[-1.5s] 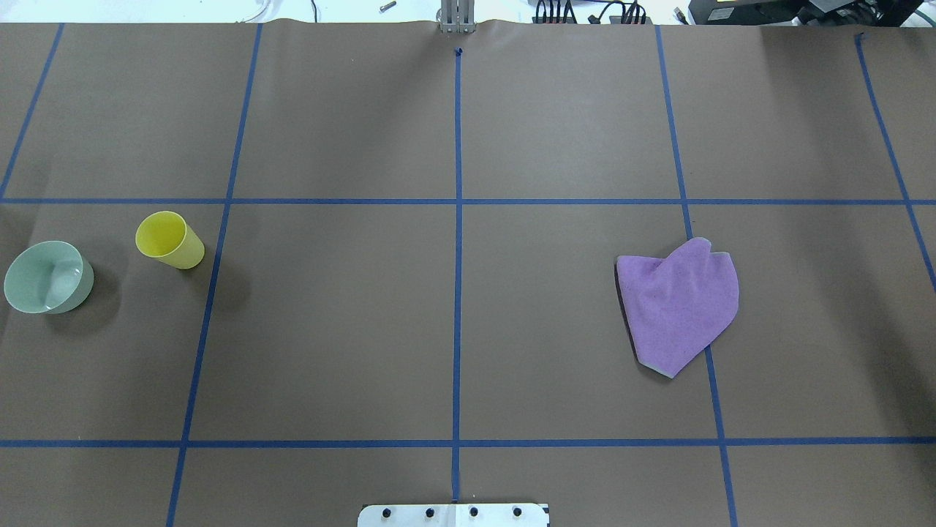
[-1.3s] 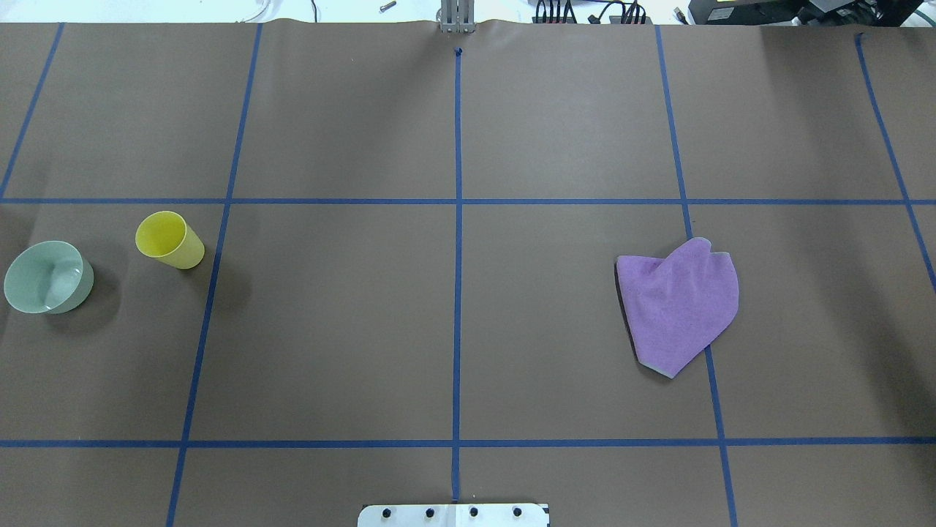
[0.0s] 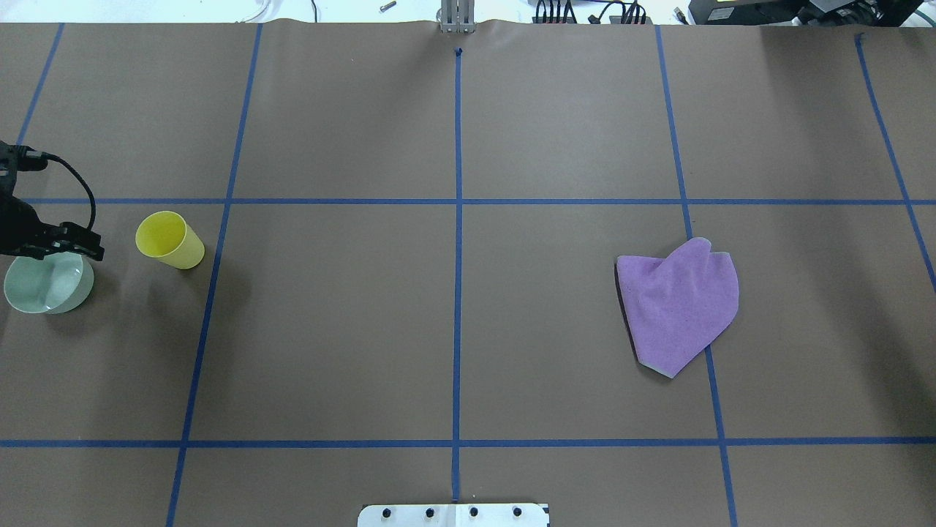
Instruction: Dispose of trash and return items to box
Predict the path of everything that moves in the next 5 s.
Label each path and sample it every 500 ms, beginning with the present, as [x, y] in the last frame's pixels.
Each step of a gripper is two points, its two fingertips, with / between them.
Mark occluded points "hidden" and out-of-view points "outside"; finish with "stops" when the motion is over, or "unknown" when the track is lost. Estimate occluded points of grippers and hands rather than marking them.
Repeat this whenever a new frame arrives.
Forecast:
pale green bowl: [48, 278] [48, 278] [64, 288] hidden hidden hidden hidden hidden hidden hidden hidden
robot's left gripper: [44, 255]/[100, 255] [65, 278]/[114, 276] [102, 286]/[105, 286] [63, 255]/[65, 255] outside outside outside outside outside outside outside
robot's right gripper: outside outside outside [865, 184]/[922, 177] [765, 218]/[819, 216] [684, 250]/[737, 253] [649, 270]/[701, 274] [640, 275]/[692, 280] [630, 277]/[681, 282] [629, 278]/[668, 283] [655, 272]/[657, 272]

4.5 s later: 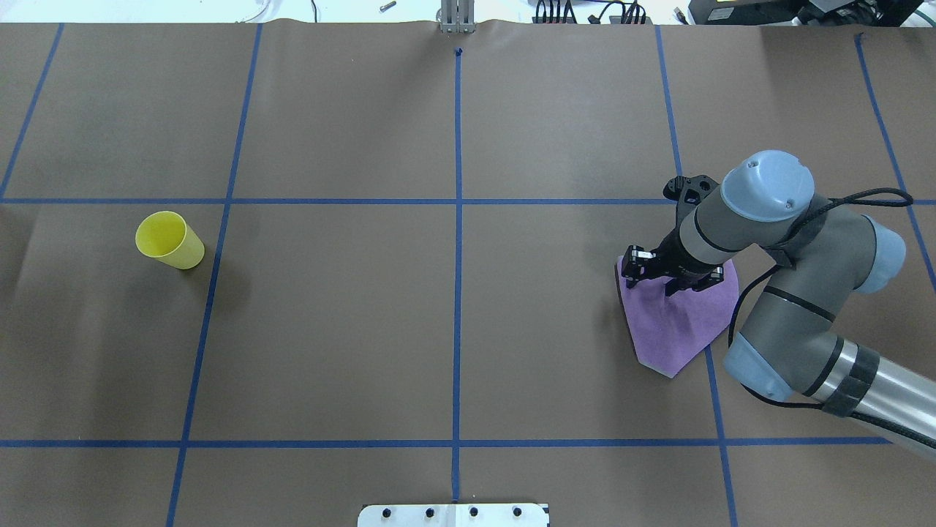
yellow cup: [170, 240] [170, 240] [170, 240] [170, 240] [170, 240] [170, 240] [170, 240] [170, 240] [169, 241] [154, 236] [114, 206]
purple cloth: [677, 303] [681, 300] [727, 274] [860, 275] hidden hidden hidden hidden hidden hidden hidden
robot's left gripper: outside outside outside [26, 160]/[84, 150] [56, 162]/[112, 152] [65, 166]/[122, 156] [114, 187]/[170, 178] [119, 234]/[173, 228] [123, 248]/[161, 245] [145, 246]/[147, 246] [67, 198]/[69, 198]
robot's right gripper: [629, 278]/[668, 283] [655, 272]/[657, 272] [731, 232]/[733, 233] [899, 214]/[901, 214] outside outside outside outside outside outside [923, 183]/outside

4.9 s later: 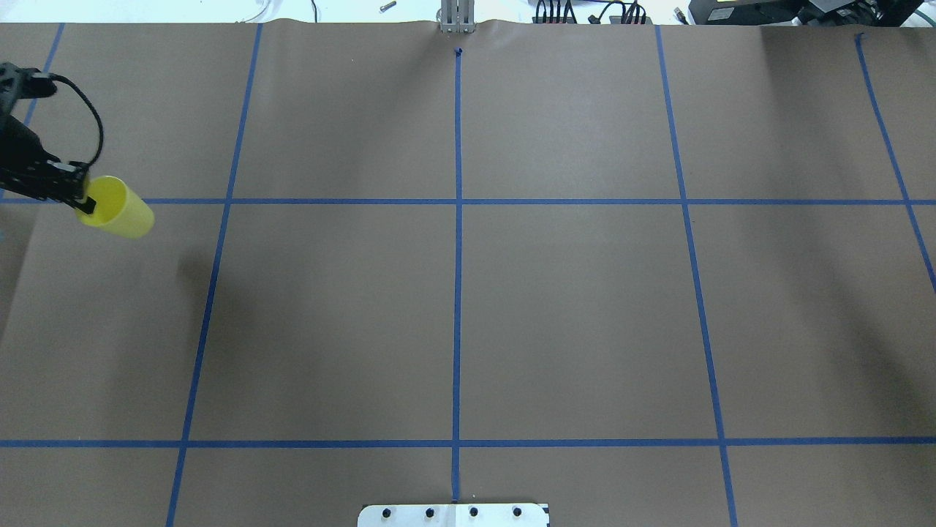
robot's left gripper: [88, 208]/[90, 208] outside outside outside outside outside outside outside outside outside outside
robot's right gripper: [935, 181]/outside [888, 190]/outside [878, 191]/outside [877, 191]/outside [877, 192]/outside [876, 194]/[935, 192] [876, 194]/[935, 192] [875, 193]/[935, 192] [874, 190]/[933, 188] [874, 185]/[933, 183] [933, 183]/outside

